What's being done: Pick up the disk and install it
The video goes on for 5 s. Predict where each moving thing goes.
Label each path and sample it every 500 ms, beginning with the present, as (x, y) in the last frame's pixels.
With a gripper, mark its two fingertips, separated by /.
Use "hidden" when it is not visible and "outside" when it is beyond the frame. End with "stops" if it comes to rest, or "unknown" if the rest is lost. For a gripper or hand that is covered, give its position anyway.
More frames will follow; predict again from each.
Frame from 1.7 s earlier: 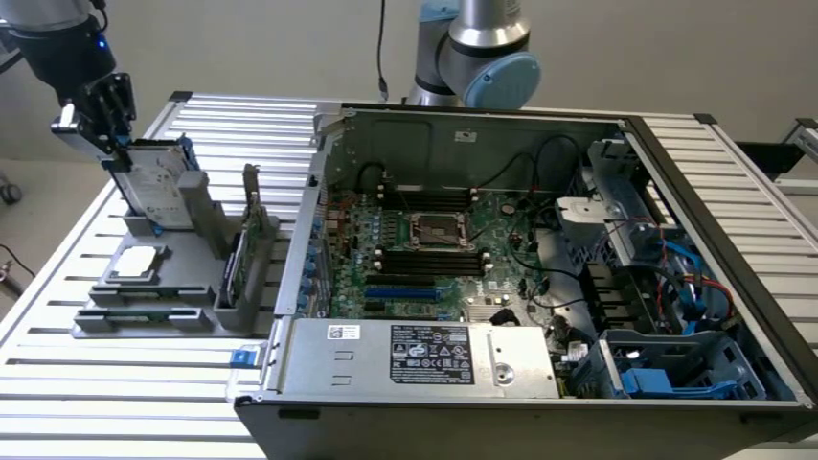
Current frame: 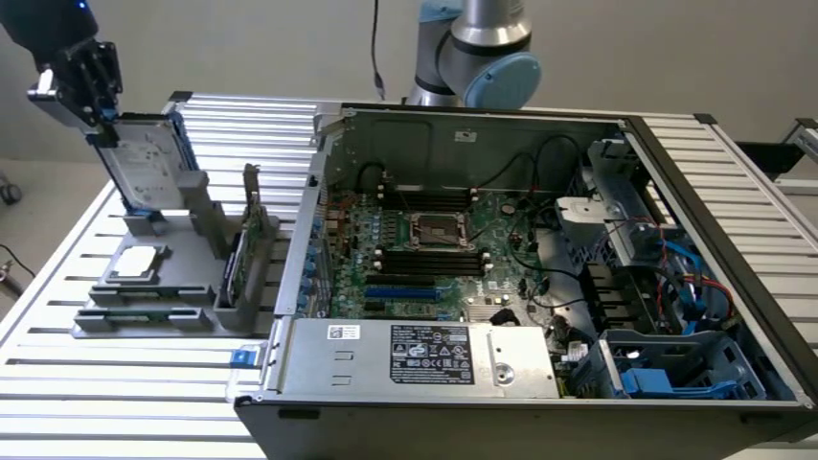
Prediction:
hard disk in blue caddy: (148, 164) (143, 149) (137, 134) (131, 120) (127, 105) (123, 89) (127, 76) (137, 67) (158, 65) (178, 64) (199, 63)
robot gripper: (105, 144)/(110, 137) (95, 128)/(101, 121) (86, 112)/(91, 105) (76, 96)/(82, 90) (68, 80)/(74, 74) (64, 63)/(70, 56) (70, 46)/(76, 40) (81, 35)/(88, 30) (103, 35)/(108, 29) (124, 34)/(129, 29) (145, 34)/(150, 29)

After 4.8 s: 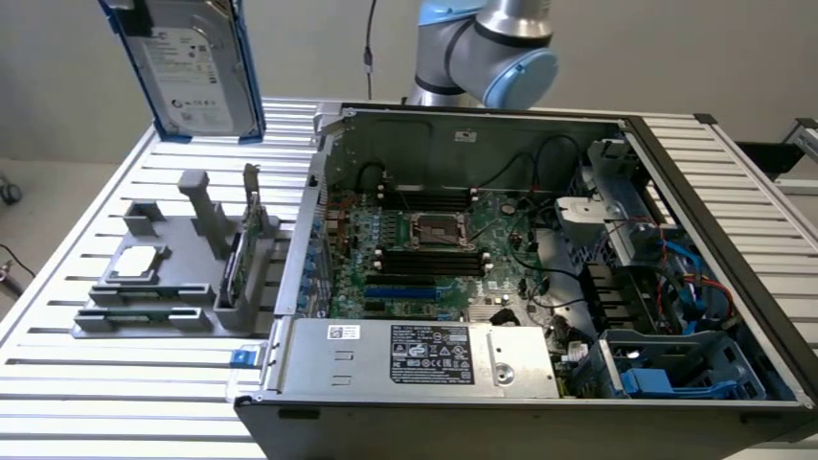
hard disk in blue caddy: (190, 63) (211, 64) (227, 66) (240, 70) (252, 75) (264, 80) (276, 84) (293, 90) (310, 96) (329, 102) (348, 108)
robot gripper: (137, 33)/(142, 28) (158, 34)/(163, 29) (175, 36)/(180, 31) (190, 40)/(194, 33) (203, 45)/(207, 38) (216, 50)/(220, 43) (229, 55)/(233, 47) (244, 61)/(248, 53) (260, 66)/(264, 58) (277, 73)/(280, 64) (299, 79)/(301, 70)

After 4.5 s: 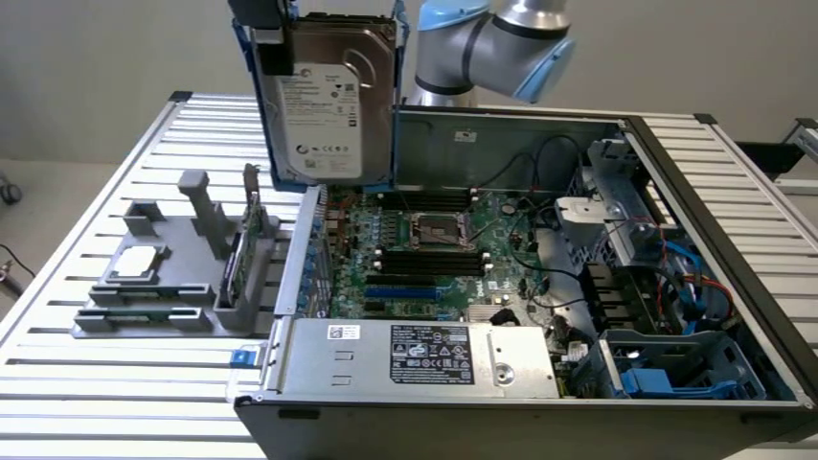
hard disk in blue caddy: (329, 102) (348, 108) (370, 114) (395, 121) (421, 128) (448, 134) (465, 142) (483, 152) (507, 165) (538, 177) (571, 187)
robot gripper: (277, 73)/(280, 64) (299, 79)/(301, 70) (322, 86)/(324, 77) (346, 93)/(348, 83) (374, 100)/(374, 90) (401, 108)/(401, 98) (417, 116)/(417, 106) (436, 127)/(435, 115) (460, 140)/(459, 129) (492, 154)/(490, 141) (529, 166)/(525, 153)

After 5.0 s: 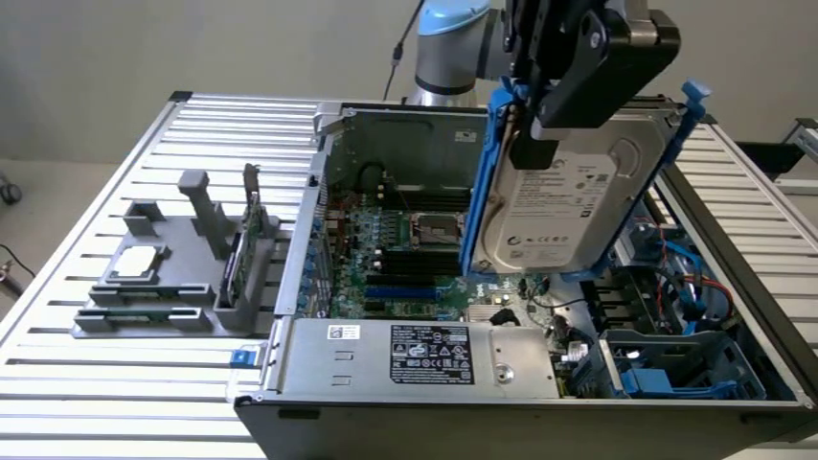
hard disk in blue caddy: (571, 187) (610, 194) (645, 202) (676, 212) (695, 224) (711, 235) (723, 244) (734, 254) (745, 263) (757, 272) (750, 274)
robot gripper: (529, 166)/(525, 153) (570, 176)/(564, 163) (609, 187)/(602, 173) (645, 198)/(638, 183) (669, 210)/(660, 194) (690, 222)/(681, 205) (708, 232)/(698, 216) (726, 243)/(715, 226) (744, 254)/(733, 237) (762, 264)/(750, 248) (756, 266)/(744, 249)

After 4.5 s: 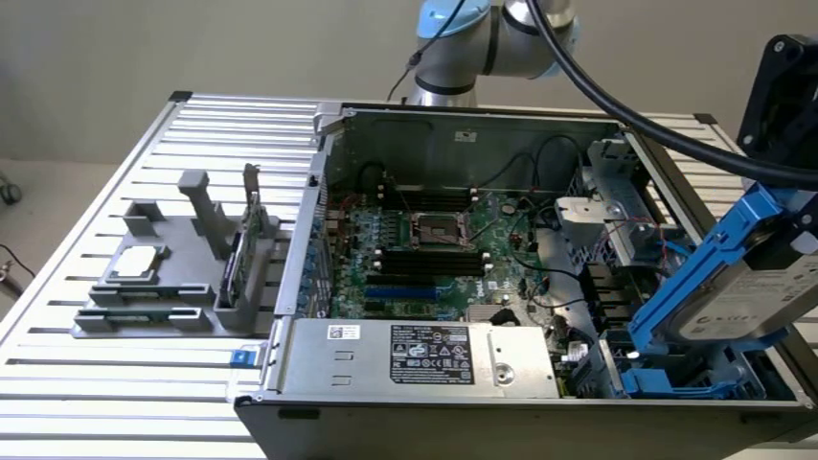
hard disk in blue caddy: (757, 272) (750, 274) (744, 276) (738, 278) (734, 282) (731, 285) stops
robot gripper: (762, 264)/(750, 248) (756, 266)/(744, 249) (750, 267)/(738, 251) (744, 269)/(733, 253) (741, 274)/(729, 257) (737, 277)/(725, 261) (733, 280)/(722, 263) stops

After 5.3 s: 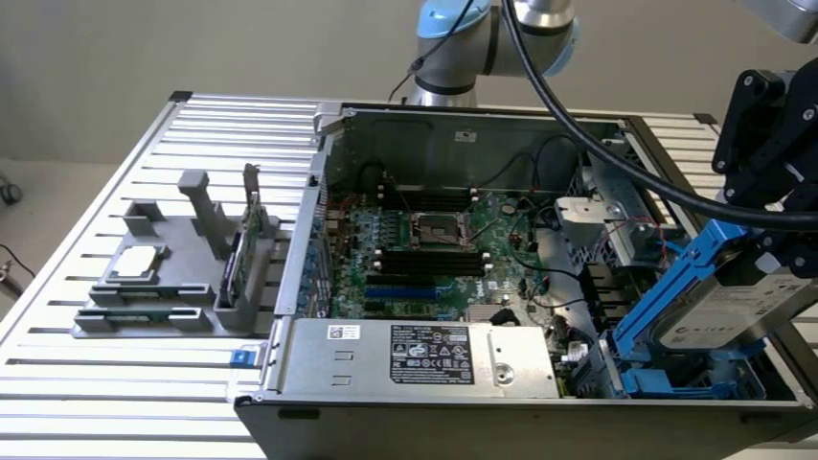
hard disk in blue caddy: (727, 287) (726, 289) (725, 291) (723, 294) (722, 296) (721, 299) (719, 301) (718, 304) stops
robot gripper: (731, 281)/(720, 264) (730, 283)/(718, 266) (729, 285)/(717, 268) (727, 286)/(716, 270) (726, 289)/(715, 273) (725, 293)/(713, 276) (724, 294)/(713, 278) (722, 296)/(711, 279) stops

